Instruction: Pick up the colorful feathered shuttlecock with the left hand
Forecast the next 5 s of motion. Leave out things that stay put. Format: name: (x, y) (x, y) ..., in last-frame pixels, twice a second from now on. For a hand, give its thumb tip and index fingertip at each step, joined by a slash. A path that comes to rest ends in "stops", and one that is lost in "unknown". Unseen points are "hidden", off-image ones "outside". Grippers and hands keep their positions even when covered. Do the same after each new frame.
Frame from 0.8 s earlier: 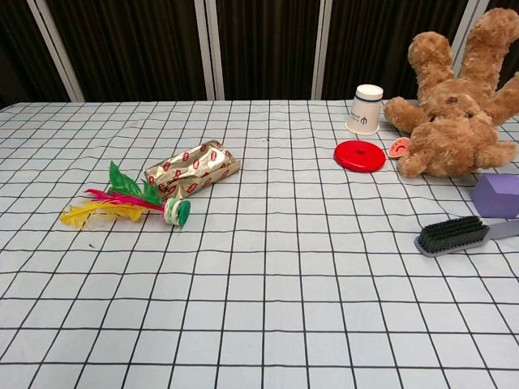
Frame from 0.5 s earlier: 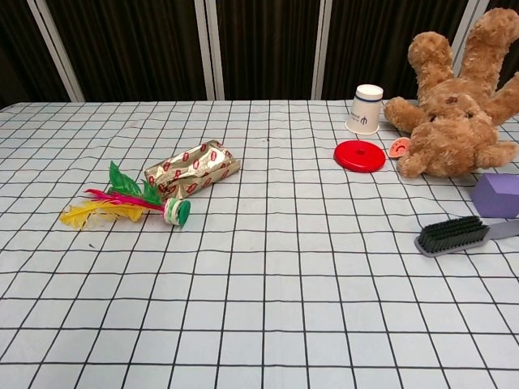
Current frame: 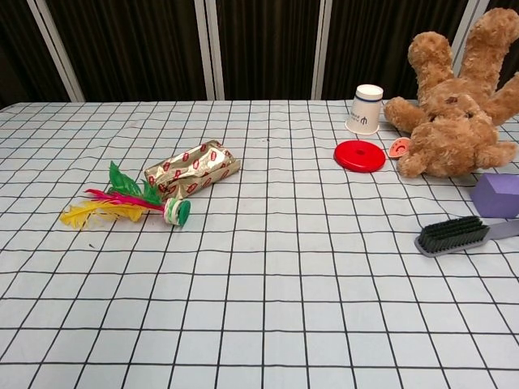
colorful feathered shuttlecock: (130, 203) (130, 203) (130, 203) (130, 203) (130, 203) (130, 203) (130, 203) (126, 197) (124, 173) (127, 148) (144, 163)
left robot hand: outside outside (15, 176)/(36, 128) (65, 188)/(79, 152) (98, 198)/(108, 172) (111, 208)/(117, 186) (121, 211)/(124, 194) (123, 199)/(124, 190) (122, 168)/(124, 163) (122, 139)/(127, 136) (138, 157)/(142, 155)

